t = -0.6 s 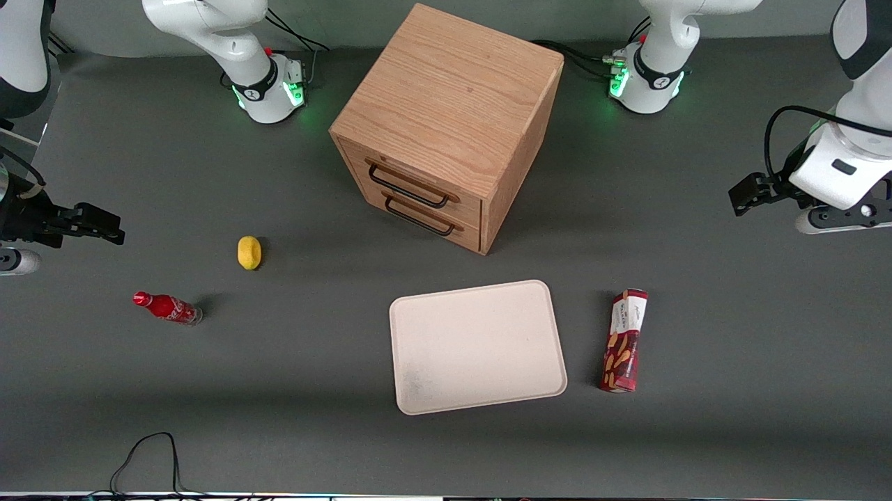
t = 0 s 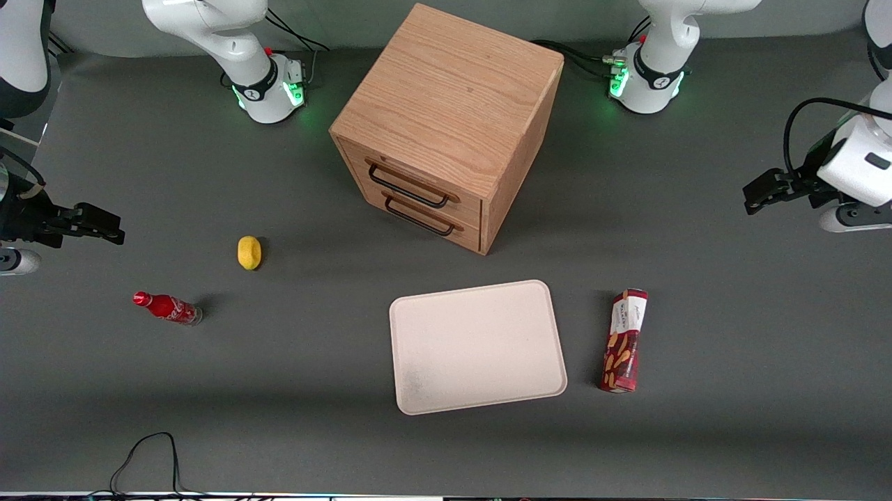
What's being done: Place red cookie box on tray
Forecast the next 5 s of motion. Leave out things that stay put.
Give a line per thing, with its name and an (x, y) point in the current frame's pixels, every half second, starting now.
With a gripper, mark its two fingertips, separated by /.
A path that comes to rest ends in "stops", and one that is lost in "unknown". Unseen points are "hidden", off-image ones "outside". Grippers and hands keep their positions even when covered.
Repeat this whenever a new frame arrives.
red cookie box: (624, 341) (624, 341) (624, 341) (624, 341) (624, 341) (624, 341) (624, 341) (624, 341) (624, 341) (624, 341) (644, 328)
gripper: (749, 210)/(809, 203) (764, 213)/(823, 206) (768, 215)/(826, 209) (774, 223)/(833, 218) (783, 234)/(844, 230) (750, 269)/(809, 270) (652, 327)/(707, 336) (662, 337)/(712, 356) (627, 345)/(667, 361) (610, 336)/(647, 352) (615, 341)/(634, 348)

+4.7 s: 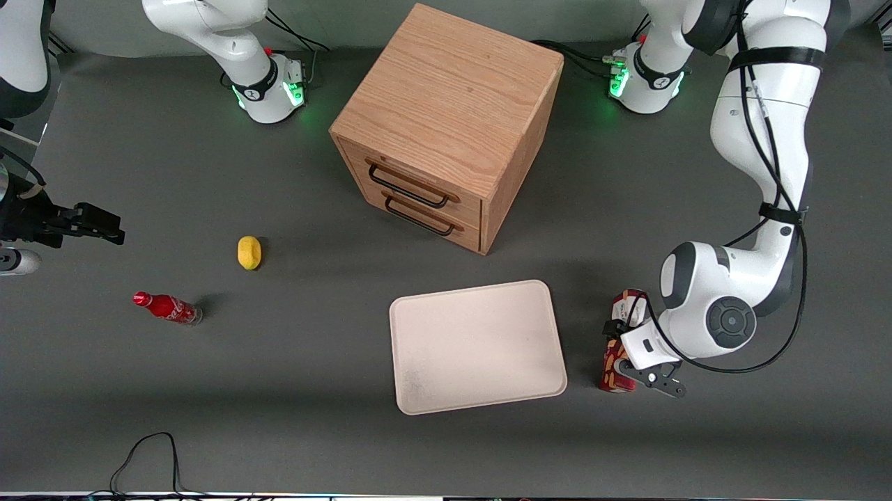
red cookie box: (624, 341) (656, 319) (687, 297) (718, 276) (639, 303) (563, 334) (549, 339) (545, 340) stops
gripper: (610, 336)/(647, 352) (620, 343)/(629, 346) (641, 336)/(642, 337) (720, 283)/(722, 283) (647, 309)/(649, 309) (559, 342)/(560, 342) (545, 344)/(546, 344) (542, 345)/(543, 345) (536, 346)/(551, 345) (525, 347)/(564, 343) (537, 348)/(579, 343)

